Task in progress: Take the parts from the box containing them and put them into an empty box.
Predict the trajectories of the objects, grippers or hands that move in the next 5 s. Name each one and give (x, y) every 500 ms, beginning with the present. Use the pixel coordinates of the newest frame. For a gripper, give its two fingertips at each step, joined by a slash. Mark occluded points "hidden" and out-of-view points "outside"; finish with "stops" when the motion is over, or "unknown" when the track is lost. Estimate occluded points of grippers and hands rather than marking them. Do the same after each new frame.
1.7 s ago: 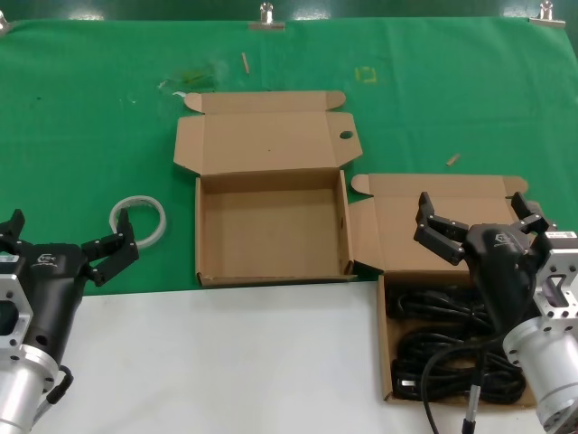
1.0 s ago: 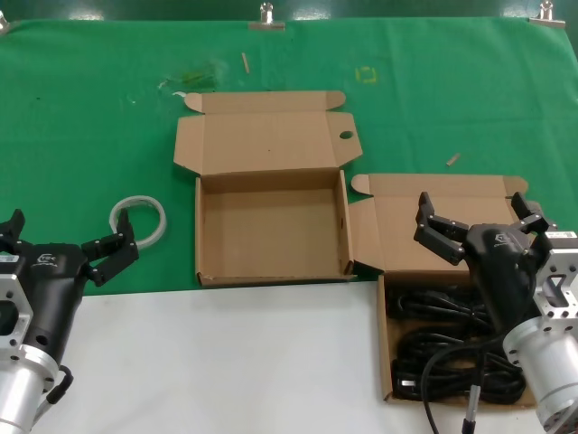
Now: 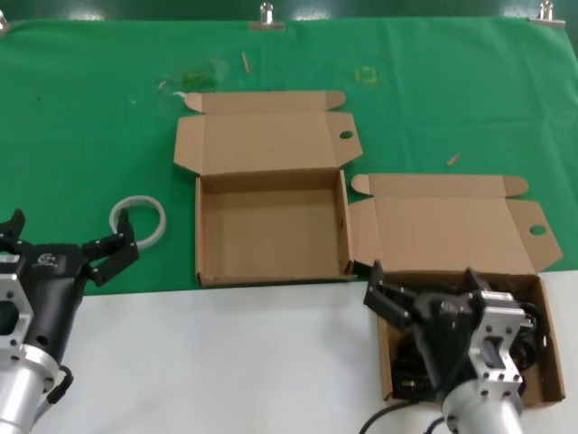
bundled black power cable: (468, 346) (468, 346) (468, 346) (468, 346) (468, 346) (468, 346) (468, 346) (468, 346) (470, 346) (475, 345) (480, 343)
robot's right gripper: (379, 265)/(467, 272) (424, 317)/(515, 328) (461, 333)/(551, 344) (393, 345)/(476, 359) (417, 338)/(500, 358) (490, 306)/(575, 323) (421, 335)/(503, 355) (410, 346)/(493, 363) (411, 361)/(496, 370) (424, 352)/(511, 362) (446, 360)/(536, 362)

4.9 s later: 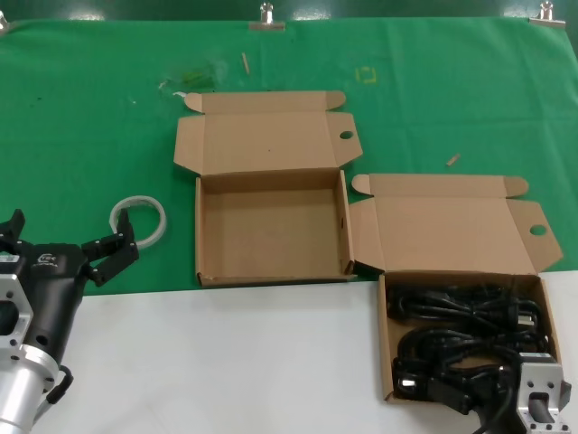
bundled black power cable: (480, 344) (482, 335) (484, 328) (478, 327) (468, 331) (467, 331) (467, 329) (468, 325) (469, 316) (470, 304) (470, 309)
robot's right gripper: (442, 360)/(532, 365) (448, 346)/(539, 345) (459, 362)/(551, 353) (486, 360)/outside (477, 341)/(567, 319) (466, 344)/(550, 321) (468, 341)/(537, 323) (474, 335)/(519, 323) (481, 329)/(506, 323) (481, 327)/(494, 324) (477, 333)/(485, 331)

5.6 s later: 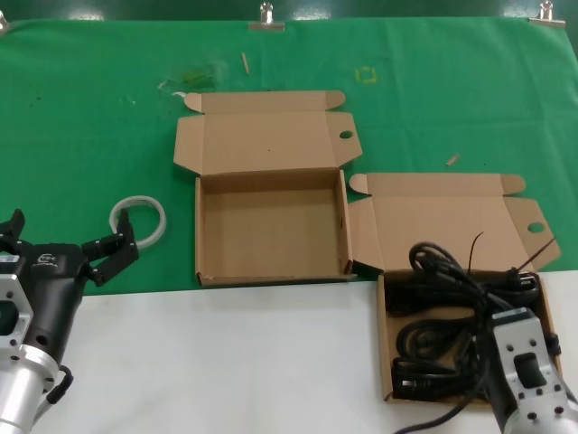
bundled black power cable: (465, 289) (449, 241) (356, 169) (307, 172) (257, 176) (250, 196) (253, 221) (254, 231) stops
robot's right gripper: (478, 313)/(487, 310) (458, 261)/(467, 258) (362, 184)/(370, 180) (237, 165)/(244, 160) (249, 185)/(256, 180) (275, 197)/(282, 192) (274, 198)/(284, 191) (286, 204)/(318, 186) (309, 216)/(369, 189) (327, 204)/(406, 180) (352, 191)/(439, 177)

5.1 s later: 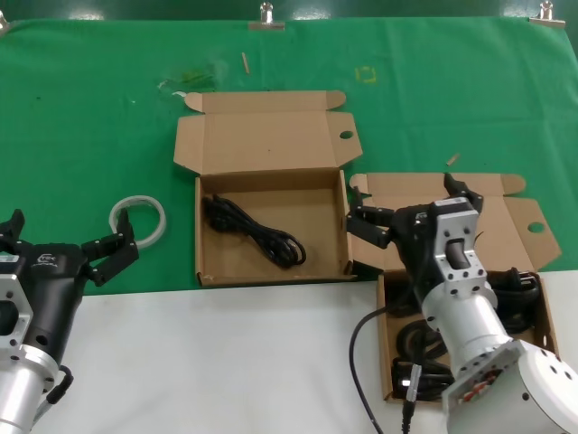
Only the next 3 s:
robot's right gripper: (357, 189)/(445, 177) (384, 184)/(474, 179) (410, 186)/(501, 187) (424, 191)/(514, 194) stops

